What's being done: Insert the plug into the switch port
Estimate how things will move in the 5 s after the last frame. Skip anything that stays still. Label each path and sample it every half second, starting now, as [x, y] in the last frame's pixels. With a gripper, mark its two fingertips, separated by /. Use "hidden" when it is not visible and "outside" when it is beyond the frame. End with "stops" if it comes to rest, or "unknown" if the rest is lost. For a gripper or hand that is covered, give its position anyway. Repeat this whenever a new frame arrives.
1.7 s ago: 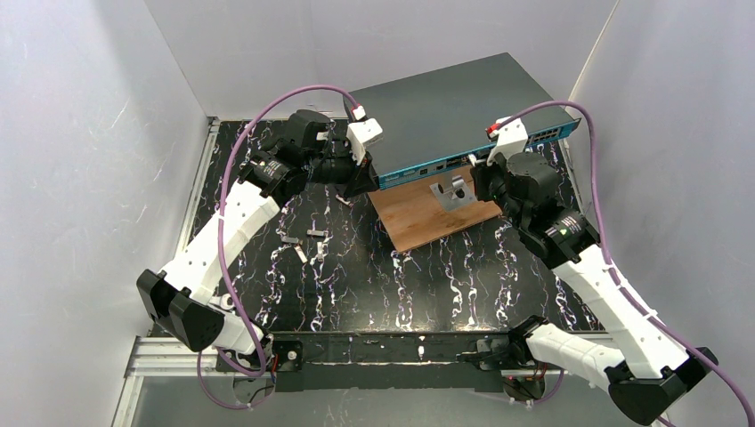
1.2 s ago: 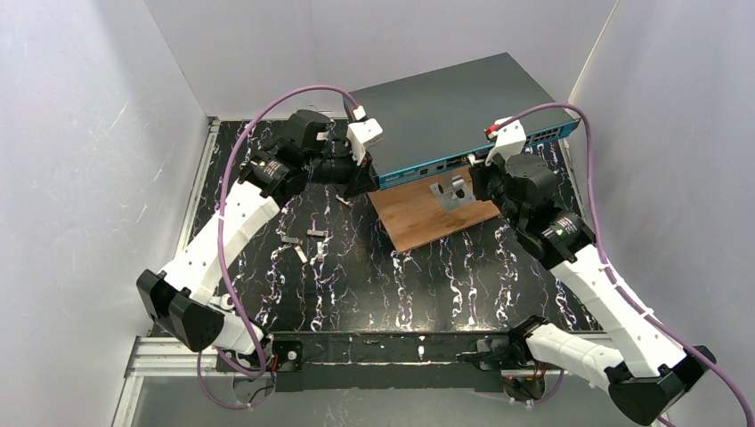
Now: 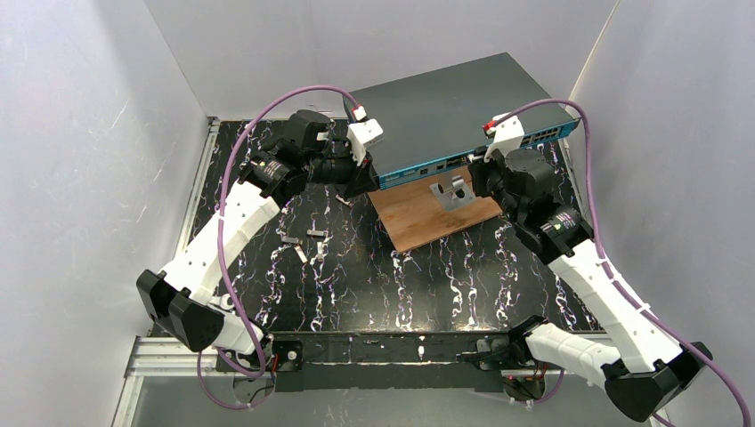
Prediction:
left gripper: [379, 188]/[375, 177] [379, 188]/[375, 177] [379, 188]/[375, 177] [379, 188]/[376, 177] [380, 188]/[376, 177] [380, 188]/[376, 177] [380, 188]/[376, 177] [380, 188]/[376, 177] [379, 192]/[376, 177] [364, 201]/[363, 171] [333, 223]/[332, 192]
right gripper: [470, 164]/[477, 162] [469, 162]/[476, 160] [468, 162]/[475, 159] [473, 164]/[482, 157] [476, 166]/[485, 158] [474, 165]/[481, 161] [472, 163]/[478, 160] [470, 160]/[475, 158] [470, 161]/[477, 157] [476, 170]/[489, 161] [491, 182]/[506, 174]

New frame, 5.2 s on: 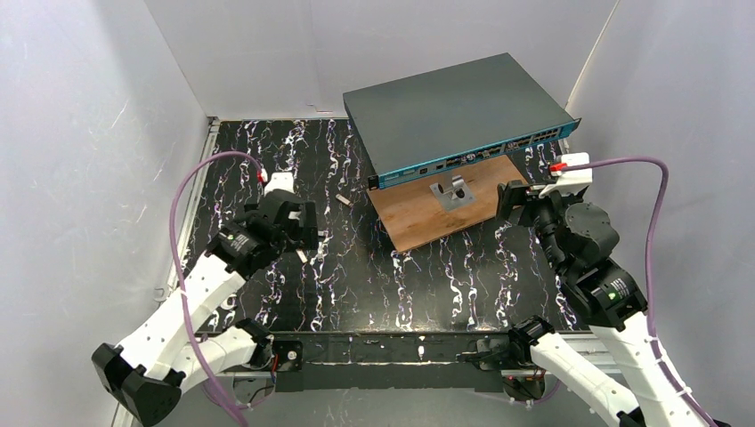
small silver plug module: [301, 254] [301, 254] hidden hidden hidden hidden [319, 225] [349, 245] [368, 249] [371, 246] [378, 241]
left gripper: [314, 245]/[313, 215] [314, 251]/[317, 224] [314, 254]/[321, 231] [313, 254]/[320, 232] [300, 241]/[307, 227] [294, 223]/[293, 214] [315, 235]/[314, 226] [343, 253]/[342, 243] [360, 257]/[365, 245] [364, 256]/[368, 237] [367, 249]/[378, 221]
right gripper: [499, 188]/[514, 182] [500, 190]/[516, 185] [504, 191]/[519, 187] [504, 191]/[519, 188] [491, 190]/[508, 184] [456, 189]/[482, 174] [418, 209]/[439, 176] [391, 238]/[398, 201] [376, 255]/[381, 222] [375, 249]/[378, 240] [383, 244]/[386, 236]

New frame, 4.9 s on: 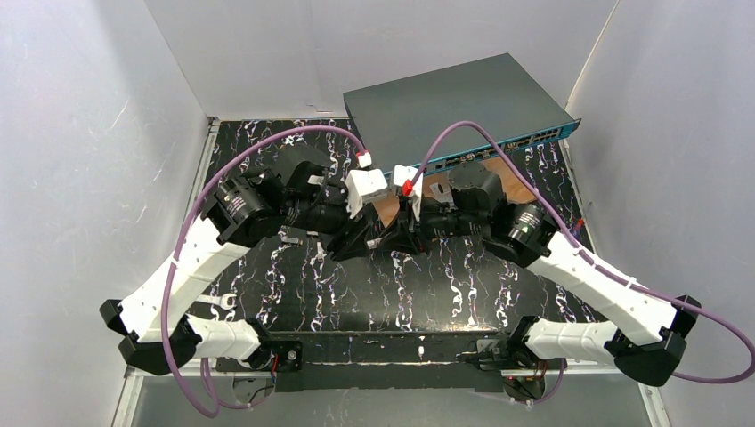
small silver plug module: [374, 243] [411, 222] [449, 201] [460, 189] [459, 185] [460, 178] [461, 175] [463, 171] [465, 168] [470, 167] [484, 173]
left gripper: [367, 254]/[379, 224] [368, 217]/[374, 195] [371, 196]/[369, 173] [377, 190]/[374, 173] stops
right gripper: [379, 247]/[381, 238] [416, 229]/[420, 222] [450, 210]/[457, 205] [461, 198]/[468, 194] [459, 195]/[466, 191] [460, 188]/[467, 184] [461, 184]/[469, 180] [463, 181]/[470, 177] [465, 178]/[472, 174] [470, 177]/[478, 173] [484, 182]/[491, 179]

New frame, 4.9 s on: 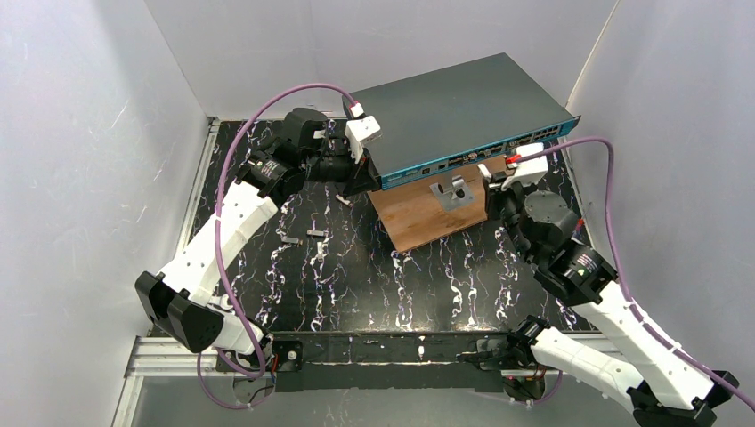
small silver plug module: [485, 172] [479, 176] [467, 174] [464, 167] stops
right gripper: [485, 182]/[492, 178] [479, 185]/[486, 182] [467, 183]/[474, 179] [464, 177]/[471, 173] stops

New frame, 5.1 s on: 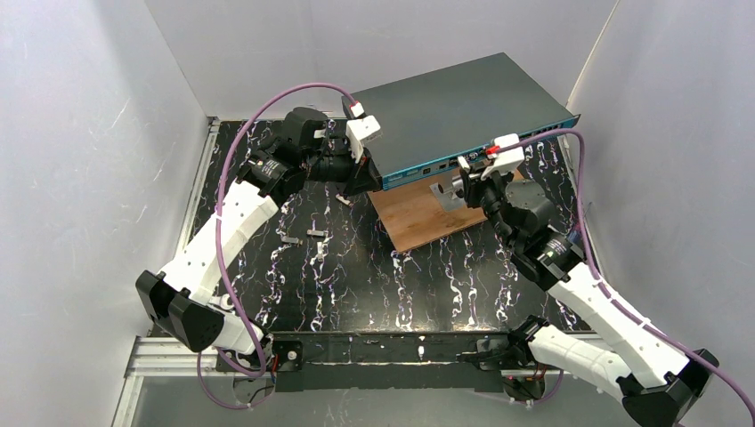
left gripper: [382, 188]/[379, 176] [382, 188]/[379, 176] [382, 188]/[379, 176] [382, 188]/[379, 176] [382, 188]/[379, 176] [382, 188]/[379, 176] [382, 188]/[378, 176] [381, 188]/[377, 176] [369, 194]/[366, 177] [346, 206]/[344, 179] [324, 218]/[323, 180]
right gripper: [461, 172]/[468, 169] [460, 169]/[467, 166] [458, 166]/[465, 164] [460, 168]/[467, 165] [463, 169]/[470, 166] [464, 169]/[471, 166] [460, 166]/[468, 164] [459, 164]/[465, 162] [462, 168]/[470, 165] [467, 176]/[479, 171] [473, 185]/[489, 176]

